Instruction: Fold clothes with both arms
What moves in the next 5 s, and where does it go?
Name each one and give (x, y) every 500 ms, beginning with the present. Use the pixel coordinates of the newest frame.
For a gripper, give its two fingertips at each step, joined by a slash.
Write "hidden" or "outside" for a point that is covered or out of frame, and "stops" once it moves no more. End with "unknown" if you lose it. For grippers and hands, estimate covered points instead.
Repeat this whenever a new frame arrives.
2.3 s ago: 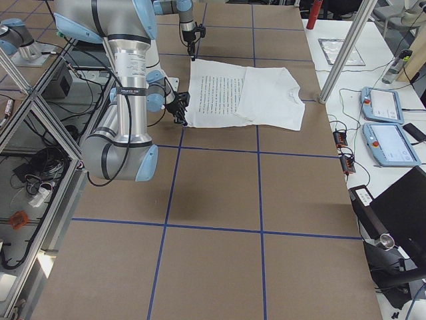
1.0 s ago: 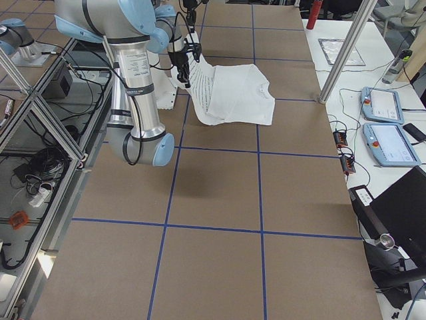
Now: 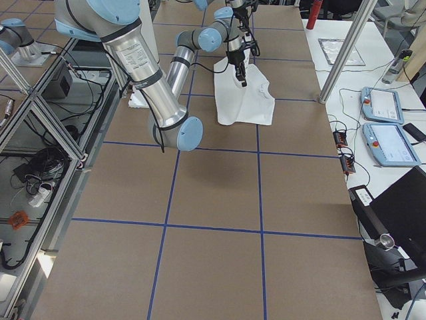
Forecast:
white printed T-shirt: (243, 94) (243, 95) (243, 95) (244, 96) (244, 96) (244, 96) (244, 96) (243, 95) (243, 95) (243, 91) (250, 85)
robot's left gripper: (248, 36)/(248, 36) (257, 51)/(257, 51) (261, 56)/(261, 57) (255, 48)/(251, 54) (234, 53)/(231, 59) (219, 63)/(216, 69) (217, 65)/(215, 71) (216, 67)/(215, 71) (217, 68)/(217, 68) (239, 56)/(239, 56) (271, 52)/(271, 53)
robot's right gripper: (245, 86)/(245, 87) (260, 98)/(260, 98) (268, 107)/(268, 107) (270, 99)/(271, 107) (269, 97)/(271, 107) (268, 95)/(269, 105) (266, 93)/(268, 104) (266, 93)/(267, 104) (265, 92)/(267, 102) stops

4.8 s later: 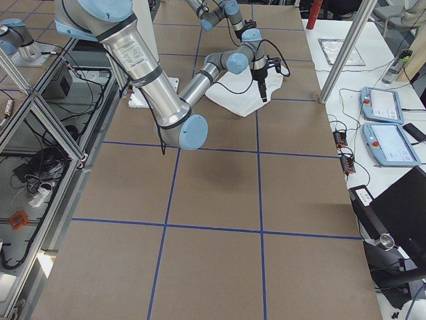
white printed T-shirt: (244, 87) (257, 83) (266, 81) (266, 81) (266, 81) (266, 81) (266, 81) (266, 81) (265, 82) (263, 84) (260, 85)
robot's left gripper: (257, 52)/(257, 52) (284, 56)/(284, 56) (286, 50)/(284, 55) (279, 43)/(275, 50) stops
robot's right gripper: (263, 91)/(265, 102) (260, 89)/(262, 100) (252, 82)/(250, 93) (250, 84)/(246, 93) (250, 93)/(246, 100) (249, 98)/(247, 102) (248, 99)/(246, 102) (247, 100)/(246, 102) (246, 101)/(246, 103) (246, 101)/(246, 102) (241, 99)/(241, 100)

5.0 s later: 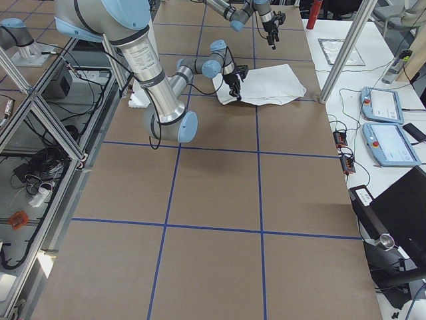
white printed T-shirt: (260, 85) (254, 89) (249, 93) (244, 97) stops
robot's right gripper: (239, 100)/(239, 101) (221, 105)/(220, 105) (218, 103)/(217, 106) (237, 92)/(234, 102) (261, 91)/(256, 99) (269, 99)/(265, 105) (265, 106)/(264, 111) (268, 113)/(271, 115) (274, 115)/(278, 118) (260, 97)/(261, 103) (241, 94)/(240, 99)

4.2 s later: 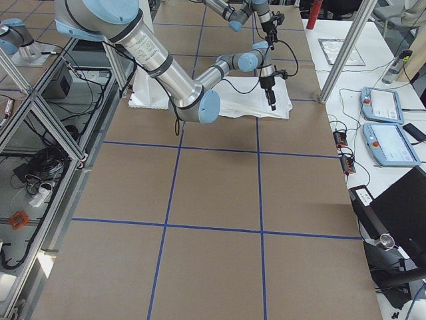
robot's left gripper: (276, 43)/(273, 51) (276, 43)/(273, 51) (276, 43)/(273, 51) (275, 43)/(272, 50) (275, 43)/(271, 50) (274, 42)/(271, 49) (260, 46)/(257, 51) (231, 53)/(229, 57) (212, 67)/(212, 70) (208, 74)/(209, 78) (207, 75)/(208, 79)
robot's right gripper: (270, 106)/(273, 110) (252, 95)/(251, 101) (234, 95)/(233, 99) (225, 100)/(224, 104) (216, 112)/(215, 114) (215, 113)/(215, 116) (215, 100)/(216, 110) (211, 107)/(210, 122) (211, 111)/(208, 126) (212, 109)/(208, 124) (211, 107)/(207, 122)

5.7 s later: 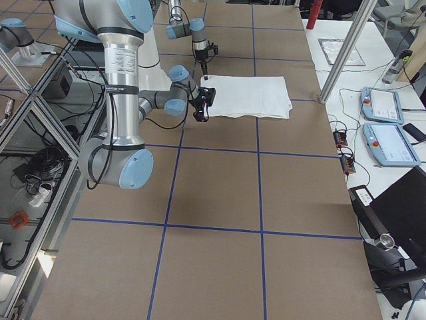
white printed T-shirt: (244, 97) (244, 97) (244, 97) (244, 97) (244, 97) (244, 97) (244, 97) (243, 96) (234, 94) (228, 93) (223, 93)
robot's left gripper: (206, 78)/(206, 81) (206, 79)/(206, 80) (206, 79)/(206, 79) (206, 78)/(206, 79) (206, 78)/(206, 78) (206, 78)/(206, 78) (206, 78)/(206, 78) (206, 77)/(206, 77) (202, 67)/(202, 67) (195, 52)/(195, 52) (216, 56)/(216, 56)
robot's right gripper: (210, 107)/(206, 121) (209, 105)/(204, 119) (206, 99)/(197, 109) (206, 100)/(196, 108) (206, 102)/(196, 109) (206, 103)/(197, 109) (205, 103)/(198, 108) (203, 104)/(203, 104) (198, 92)/(197, 92) (189, 78)/(189, 78) (216, 82)/(216, 82)

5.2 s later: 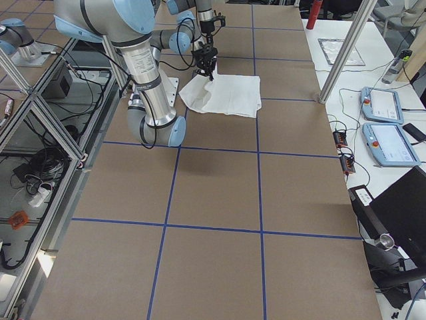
white printed T-shirt: (222, 93) (230, 94) (239, 94) (246, 93) stops
robot's left gripper: (225, 58)/(225, 58) (243, 65)/(243, 65) (252, 69)/(252, 70) (265, 69)/(265, 69) (271, 65)/(271, 70) (275, 44)/(270, 51) (273, 40)/(268, 47) (271, 39)/(267, 46) stops
robot's right gripper: (225, 84)/(225, 85) (241, 90)/(240, 90) (247, 92)/(247, 92) (255, 94)/(255, 95) (263, 89)/(258, 95) (251, 78)/(243, 87) (233, 80)/(229, 87) (226, 84)/(224, 90) (226, 86)/(225, 88) (237, 86)/(237, 86) (257, 94)/(257, 94)

